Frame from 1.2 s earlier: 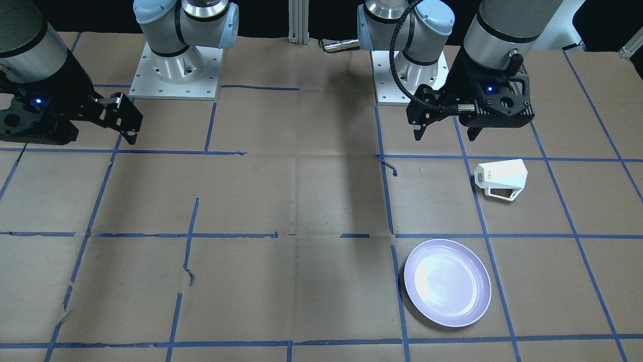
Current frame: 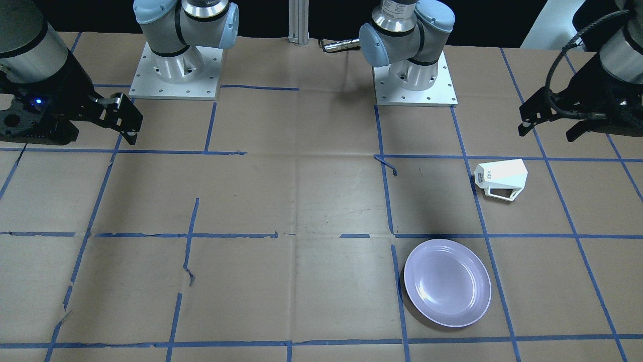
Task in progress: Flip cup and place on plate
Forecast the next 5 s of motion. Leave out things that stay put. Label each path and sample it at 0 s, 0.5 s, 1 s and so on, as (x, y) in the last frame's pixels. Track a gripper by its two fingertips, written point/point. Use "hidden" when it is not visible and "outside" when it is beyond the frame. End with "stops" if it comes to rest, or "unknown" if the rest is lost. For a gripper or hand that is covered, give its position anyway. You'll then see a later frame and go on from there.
white faceted cup with handle: (501, 178) (501, 178) (501, 178) (501, 178) (503, 178) (505, 178) (513, 182) (530, 191) (512, 218) (479, 253) (459, 272)
robot's left gripper: (564, 138)/(521, 134) (581, 149)/(552, 139) (563, 169)/(547, 155) (533, 175)/(528, 159) (518, 172)/(517, 159) (514, 168)/(514, 167) (531, 167)/(531, 166) (547, 171)/(546, 170) (506, 206)/(504, 205) (468, 234)/(466, 233) (449, 253)/(448, 253)

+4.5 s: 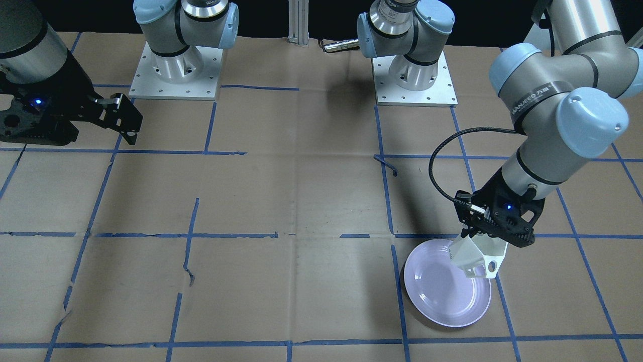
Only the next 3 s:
white faceted cup with handle: (477, 254) (458, 273) (453, 271) stops
robot's left gripper: (467, 235)/(465, 234) (448, 254)/(447, 253) (447, 262)/(438, 257) (472, 238)/(430, 223) (471, 170)/(424, 165) (467, 130)/(419, 127) (469, 128)/(420, 126)

